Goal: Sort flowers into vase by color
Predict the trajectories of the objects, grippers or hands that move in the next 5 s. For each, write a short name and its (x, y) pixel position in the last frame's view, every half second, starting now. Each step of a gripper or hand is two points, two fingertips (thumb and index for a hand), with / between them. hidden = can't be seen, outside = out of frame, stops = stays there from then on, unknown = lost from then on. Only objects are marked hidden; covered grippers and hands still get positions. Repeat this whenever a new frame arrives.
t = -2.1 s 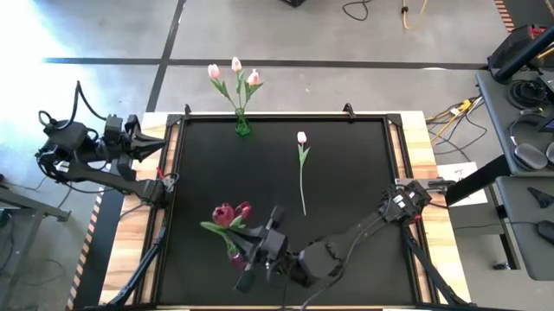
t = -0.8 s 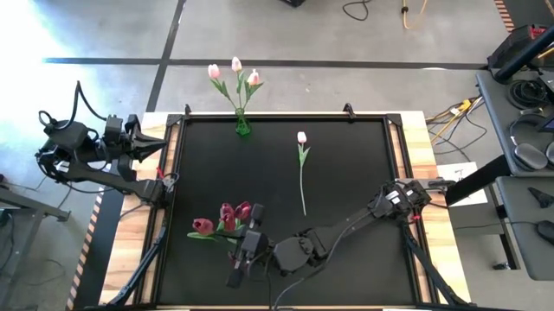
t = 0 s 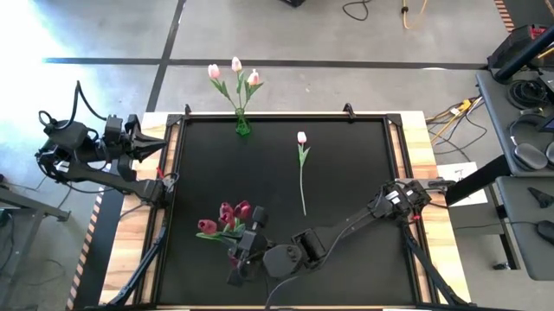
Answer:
left gripper: (166, 143)/(166, 141) (166, 143)/(166, 141) (166, 143)/(166, 141) (172, 176)/(173, 173) (177, 208)/(180, 206) (198, 221)/(200, 219) (208, 227)/(211, 225) (206, 209)/(208, 207) (202, 185)/(203, 183) (197, 161)/(198, 159) (194, 153)/(194, 150)
right gripper: (219, 238)/(220, 236) (221, 248)/(225, 234) (227, 251)/(229, 236) (245, 226)/(247, 217) (263, 201)/(265, 198) (262, 200)/(264, 196) (262, 200)/(264, 196) (270, 191)/(270, 187) (280, 181)/(277, 175) (291, 171)/(283, 163) (295, 163)/(288, 157)

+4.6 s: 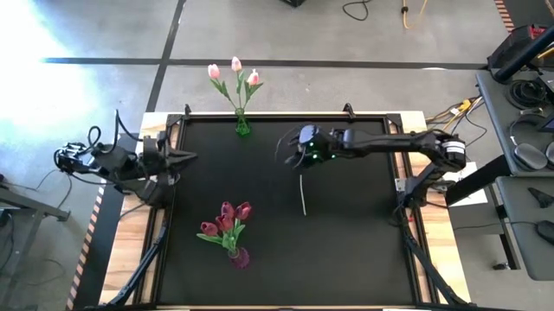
pale pink tulip: (302, 166) (302, 165) (301, 165) (303, 164) (305, 163) (292, 144) (258, 98) (243, 85) (235, 80) (235, 83) (238, 89)
left gripper: (197, 156)/(197, 154) (193, 152)/(193, 149) (190, 148)/(190, 145) stops
right gripper: (293, 168)/(285, 161) (295, 162)/(289, 156) (298, 155)/(293, 151) (303, 150)/(299, 148) (308, 148)/(305, 146) (293, 132)/(291, 130) (257, 91)/(257, 88) (240, 71)/(241, 68) (229, 65)/(230, 62) (228, 69)/(229, 66) (232, 78)/(234, 75)
human hand: outside outside outside outside outside outside outside outside (231, 296)/(234, 285) (235, 297)/(236, 285) (240, 297)/(245, 284)

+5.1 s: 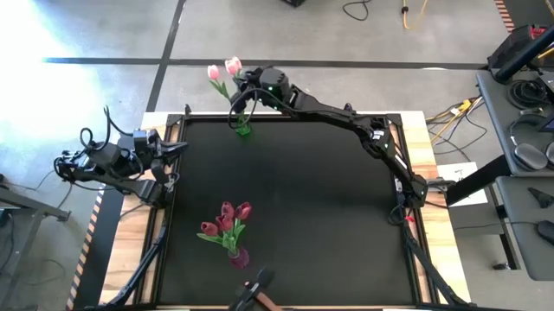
pale pink tulip: (238, 91) (241, 102) (244, 107) (239, 112) stops
left gripper: (189, 145)/(189, 143) (189, 145)/(189, 143) (189, 145)/(189, 143) (189, 147)/(189, 145) (197, 151)/(197, 149) (208, 156)/(208, 154) (215, 157)/(215, 154) (218, 162)/(218, 159) (219, 167)/(219, 165) stops
right gripper: (233, 79)/(235, 77) (231, 91)/(241, 76) (233, 91)/(244, 76) (241, 88)/(247, 75) (253, 102)/(257, 93) (266, 120)/(268, 116) (296, 130)/(296, 127) (322, 142)/(322, 140) (336, 154)/(336, 151) (349, 161)/(349, 159) (353, 166)/(353, 164)
human hand: (241, 297)/(248, 283) (244, 303)/(251, 291) (251, 308)/(257, 295) outside outside outside outside outside outside outside outside

